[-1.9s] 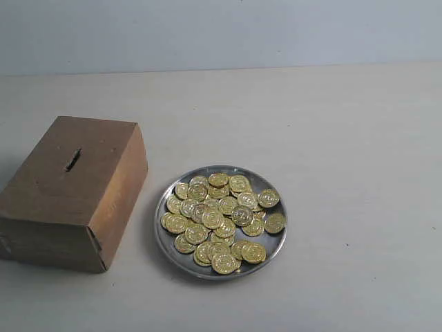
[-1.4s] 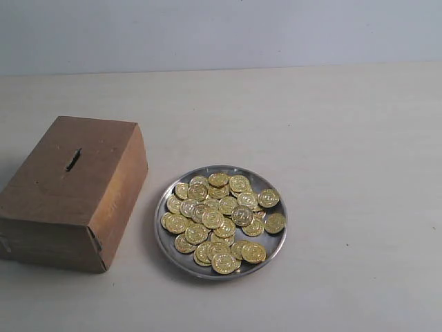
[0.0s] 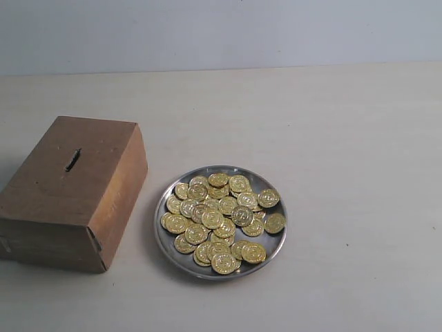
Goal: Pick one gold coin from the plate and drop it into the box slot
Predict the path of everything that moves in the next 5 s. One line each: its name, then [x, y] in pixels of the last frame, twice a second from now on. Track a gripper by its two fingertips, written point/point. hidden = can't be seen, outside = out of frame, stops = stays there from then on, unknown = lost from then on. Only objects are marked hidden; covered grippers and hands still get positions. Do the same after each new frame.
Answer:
gold coin: [242, 216] [242, 216] [242, 216] [242, 216] hidden hidden hidden hidden hidden hidden [226, 231]
robot's left gripper: outside outside outside outside outside outside outside outside outside outside [7, 151]/[9, 154]
robot's right gripper: outside [344, 64]/[344, 64] [246, 173]/[246, 173] [245, 220]/[258, 197] [235, 234]/[246, 199] [241, 238]/[251, 203] [241, 235]/[253, 204] [239, 236]/[248, 206] [238, 235]/[246, 208] [238, 232]/[246, 208] [226, 217]/[233, 193]

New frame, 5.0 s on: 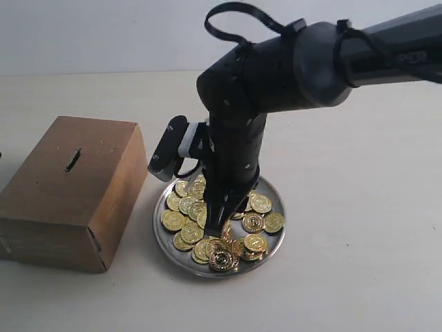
gold coin: [226, 231] [178, 185] [166, 200] [161, 209] [161, 211] [159, 209] [150, 192] [56, 104] [66, 135] hidden hidden
robot's left gripper: [7, 151]/[9, 154] [69, 128]/[69, 184] [155, 163]/[138, 214] [170, 177]/[151, 226] [178, 184]/[163, 216] [177, 206]/[173, 213] [175, 210]/[174, 212] [64, 106]/[65, 107] [79, 135]/[80, 135] [80, 152]/[81, 152] [58, 150]/[100, 158]
robot's right gripper: [226, 217]/[233, 193] [182, 205]/[189, 176] [164, 232]/[166, 197] [164, 234]/[165, 199] [164, 239]/[165, 204] [164, 239]/[165, 204] [167, 233]/[171, 176] outside [343, 59]/[344, 59] [333, 99]/[333, 99] [333, 99]/[333, 98]

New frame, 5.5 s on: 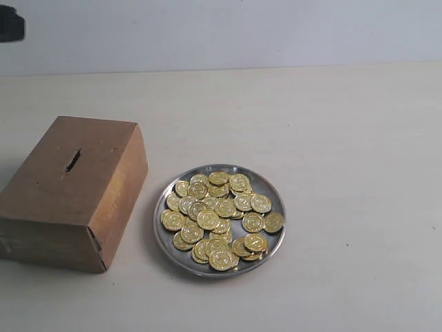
robot's left gripper: [36, 24]/[37, 24] outside outside outside outside outside stops
robot's right gripper: outside outside [406, 220]/[407, 220] [398, 238]/[399, 237] [403, 226]/[403, 226] [420, 205]/[420, 205] outside outside outside stops

